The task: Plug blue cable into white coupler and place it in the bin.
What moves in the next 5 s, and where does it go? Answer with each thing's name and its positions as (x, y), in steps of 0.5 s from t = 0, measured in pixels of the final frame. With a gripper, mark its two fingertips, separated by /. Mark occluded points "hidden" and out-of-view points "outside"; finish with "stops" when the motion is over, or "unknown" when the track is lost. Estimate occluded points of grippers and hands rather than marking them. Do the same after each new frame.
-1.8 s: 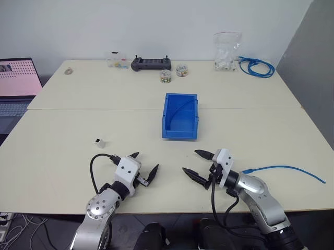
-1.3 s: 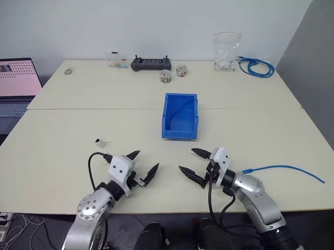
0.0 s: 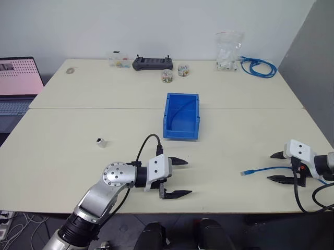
short blue ethernet cable: (285, 167) (261, 167) (231, 168) (201, 168) (194, 164) (194, 164) (198, 165) (205, 166) (225, 147) (253, 112) (259, 107)
left gripper: (188, 163)/(192, 191) (176, 163)/(180, 190) (159, 164)/(164, 191) (143, 165)/(148, 191) (141, 159)/(147, 183) (150, 156)/(155, 177) (159, 160)/(162, 176) (166, 165)/(168, 174) (180, 158)/(181, 162) (195, 141)/(196, 144) (196, 140)/(197, 142)
right gripper: (270, 157)/(267, 177) (246, 161)/(245, 175) (217, 163)/(216, 172) (188, 166)/(187, 168) (187, 157)/(186, 170) (193, 161)/(191, 182) (197, 164)/(194, 187) (200, 161)/(196, 184) (204, 159)/(199, 181) (206, 148)/(199, 165) (198, 130)/(194, 141)

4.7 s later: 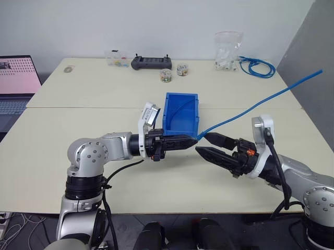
white coupler: hidden hidden hidden (99, 143) (99, 143) hidden (106, 140) hidden hidden hidden hidden
left gripper: (197, 139)/(198, 141) (196, 141)/(198, 143) (198, 142)/(199, 145) (195, 140)/(198, 146) (177, 138)/(183, 147) (139, 147)/(156, 149) (103, 137)/(123, 140) (101, 140)/(120, 134) (100, 140)/(115, 133) (103, 140)/(113, 135) (110, 140)/(118, 138)
right gripper: (203, 135)/(195, 148) (198, 131)/(194, 141) (196, 134)/(193, 139) (195, 135)/(193, 138) (200, 130)/(199, 133) (198, 133)/(196, 136) (194, 135)/(193, 137) (197, 135)/(195, 137) (200, 134)/(198, 137) stops

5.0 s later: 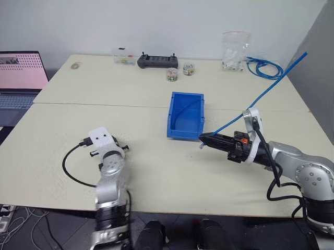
short blue ethernet cable: (256, 101) (249, 115) (229, 128) (205, 143) (200, 146) (195, 149) (193, 150) (192, 149) (192, 148) (187, 149) (183, 151)
white coupler: hidden (165, 160) (176, 176) (177, 177) (175, 177) (174, 177) (173, 177) (172, 178) (171, 178) (170, 179) (170, 181)
left gripper: (105, 139)/(113, 136) (165, 157)/(169, 164) (178, 172)/(179, 183) (178, 172)/(179, 183) (177, 172)/(178, 184) (176, 172)/(178, 184) (175, 173)/(177, 184) (174, 173)/(176, 184) (173, 173)/(175, 184) (173, 174)/(174, 185) (173, 177)/(175, 187)
right gripper: (200, 134)/(198, 137) (197, 146)/(195, 150) (187, 159)/(186, 164) (176, 167)/(177, 173) (173, 169)/(173, 175) (170, 171)/(169, 177) (168, 171)/(167, 177) (168, 171)/(167, 177) (167, 171)/(167, 177) (167, 173)/(166, 179) (168, 176)/(168, 182)

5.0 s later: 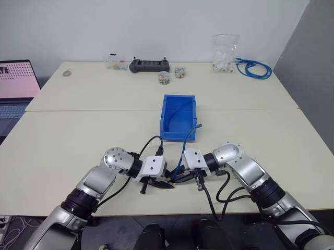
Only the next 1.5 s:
short blue ethernet cable: (183, 151) (185, 150) (208, 110) (208, 56)
white coupler: (170, 181) (171, 182) (181, 156) (179, 117)
left gripper: (173, 177)/(175, 187) (174, 177)/(175, 189) (158, 162)/(161, 182) (153, 149)/(160, 172)
right gripper: (168, 176)/(168, 182) (169, 176)/(169, 182) (175, 147)/(175, 151) (176, 104)/(175, 107)

